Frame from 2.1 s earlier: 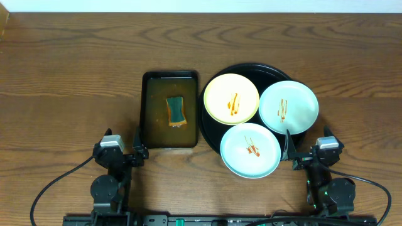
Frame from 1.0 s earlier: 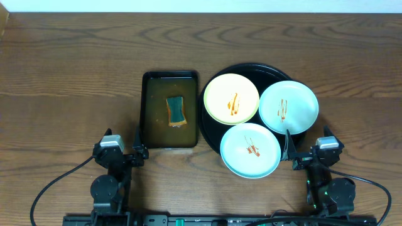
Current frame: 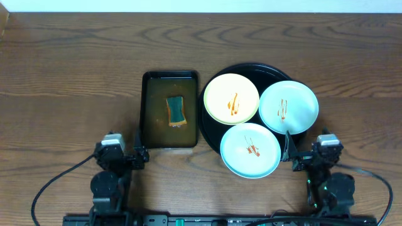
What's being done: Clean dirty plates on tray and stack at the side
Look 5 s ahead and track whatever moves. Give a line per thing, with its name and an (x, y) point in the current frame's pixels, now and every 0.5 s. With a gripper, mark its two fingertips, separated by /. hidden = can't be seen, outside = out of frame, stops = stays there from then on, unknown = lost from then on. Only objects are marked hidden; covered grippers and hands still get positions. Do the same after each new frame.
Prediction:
green and orange sponge: (177, 111) (177, 111) (177, 111) (177, 111) (177, 111) (177, 110) (177, 102) (177, 89) (174, 76) (176, 83) (181, 103)
robot's left gripper: (111, 132)/(138, 130) (119, 126)/(146, 125) (127, 118)/(153, 118) (153, 106)/(176, 109) (168, 116)/(188, 119) (172, 114)/(183, 116) (177, 106)/(178, 106) (176, 97)/(177, 97) (170, 76)/(172, 77) (169, 85)/(171, 85) (180, 107)/(181, 107)
robot's right gripper: (289, 132)/(322, 130) (288, 128)/(321, 129) (276, 134)/(301, 136) (276, 144)/(286, 146) (275, 146)/(278, 146) (276, 145)/(277, 146) (276, 146)/(277, 146) (275, 145)/(278, 146) (275, 143)/(277, 143) stops

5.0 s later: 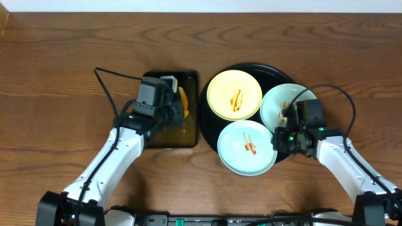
green and orange sponge: (181, 103) (204, 111) (239, 127) (250, 140) (238, 134) (216, 117) (178, 107) (171, 107) stops
light blue plate: (247, 148) (245, 147) (243, 146) (241, 146) (239, 146) (240, 146) (241, 145) (247, 137) (263, 113) (263, 97) (263, 94)
robot's left gripper: (180, 107)/(181, 107) (195, 112)/(196, 112) (242, 129)/(243, 130) (255, 152)/(256, 152) (232, 137)/(233, 136) (216, 124)/(217, 124) (174, 110)/(175, 110) stops
robot's right gripper: (273, 141)/(275, 142) (271, 146)/(271, 146) (267, 144)/(267, 144) (267, 143)/(267, 143) (266, 144)/(266, 144) (267, 145)/(271, 146) (268, 147)/(268, 147) (277, 124)/(277, 124) (285, 104)/(285, 104) (283, 89)/(283, 89) (283, 87)/(283, 87)

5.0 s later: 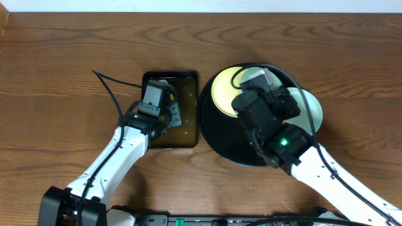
green and orange sponge: (171, 107) (171, 107) (171, 107) (171, 107) (171, 107) (171, 107) (197, 111) (229, 117) (246, 127) (253, 134) (236, 125)
light blue plate: (263, 94) (313, 88) (361, 101) (349, 102) stops
light blue plate: (292, 114) (292, 114) (292, 114) (292, 114) (292, 114) (292, 113) (274, 121) (251, 132) (247, 134) stops
robot's left gripper: (171, 112)/(173, 111) (171, 112)/(173, 111) (171, 112)/(173, 111) (171, 112)/(173, 111) (171, 112)/(173, 111) (171, 113)/(172, 113) (171, 113)/(173, 113) (226, 120)/(227, 121) (257, 137)/(259, 138) (249, 141)/(250, 141) (228, 131)/(229, 131)
robot's right gripper: (283, 87)/(283, 87) (338, 92)/(338, 92) (386, 120)/(386, 120) (364, 111)/(369, 118) (318, 121)/(326, 126) (317, 123)/(317, 123) (297, 124)/(297, 124) (274, 141)/(274, 141) stops

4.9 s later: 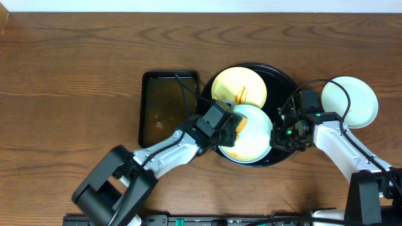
green and orange sponge: (237, 127) (231, 115) (236, 122) (243, 135) (234, 124) hidden hidden hidden hidden hidden hidden
light blue plate: (245, 134) (246, 134) (246, 134) (246, 134) (246, 134) (246, 134) (247, 134) (245, 130) (277, 109) (278, 107) (280, 104)
robot's left gripper: (233, 133)/(234, 133) (229, 120)/(230, 120) (238, 131)/(239, 131) (242, 146)/(243, 146) (226, 126)/(228, 127) (197, 107)/(198, 107) (169, 105)/(171, 105) stops
robot's right gripper: (272, 143)/(272, 143) (273, 143)/(273, 143) (273, 142)/(274, 143) (274, 142)/(274, 142) (274, 142)/(274, 142) (271, 141)/(278, 143) (271, 139)/(275, 140) (273, 130)/(273, 130) (308, 106)/(308, 106) (307, 105)/(307, 105) (292, 93)/(292, 93)

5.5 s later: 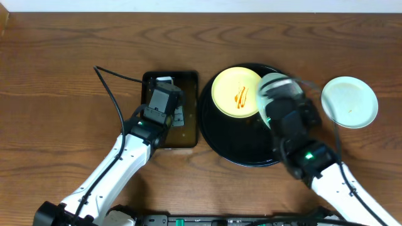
green and orange sponge: hidden hidden hidden hidden hidden hidden hidden hidden (187, 107) (212, 114) (238, 122)
yellow plate: (239, 92) (239, 92) (239, 92) (239, 92) (239, 92) (239, 92) (237, 96) (235, 105) (233, 112) (229, 118) (225, 123)
light blue plate: (281, 102) (334, 96) (345, 97) (346, 99) stops
robot's left gripper: (169, 105)/(171, 105) (169, 105)/(171, 105) (169, 105)/(171, 105) (169, 105)/(171, 105) (169, 105)/(171, 105) (169, 105)/(171, 105) (169, 105)/(171, 105) (172, 103)/(175, 103) (185, 97)/(187, 97) (213, 103)/(214, 103) (240, 127)/(241, 127)
robot's right gripper: (305, 96)/(305, 96) (367, 101)/(367, 101) (383, 107)/(383, 107) (321, 90)/(334, 94) (261, 104)/(274, 104) (263, 76)/(277, 76) (261, 98)/(265, 98) (262, 110)/(262, 110) (262, 113)/(262, 113) (253, 120)/(253, 120) (249, 122)/(249, 122)

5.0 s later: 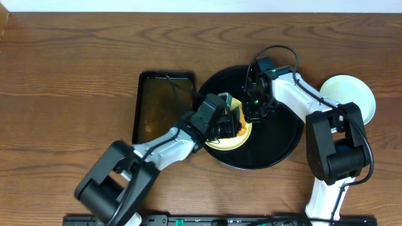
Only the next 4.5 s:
green and orange sponge: (238, 122) (231, 126) (219, 118) (213, 114) (209, 112) (219, 122) (213, 110) hidden hidden hidden
yellow plate: (225, 123) (224, 123) (225, 122) (225, 122) (224, 122) (224, 122) (224, 122) (222, 118) (233, 108) (247, 97)
robot's left gripper: (240, 127)/(241, 127) (229, 133)/(230, 133) (216, 120)/(218, 120) (196, 110)/(198, 110) (209, 115)/(211, 115) (212, 126)/(214, 126) (204, 106)/(206, 106) (175, 105)/(176, 105) (165, 108)/(167, 108) (166, 110)/(167, 110)
robot's right gripper: (249, 122)/(249, 122) (249, 122)/(249, 122) (250, 123)/(250, 123) (246, 124)/(252, 123) (249, 121)/(249, 121) (249, 122)/(249, 122) (249, 122)/(249, 122) (247, 115)/(247, 115) (258, 105)/(258, 105) (282, 82)/(282, 82)

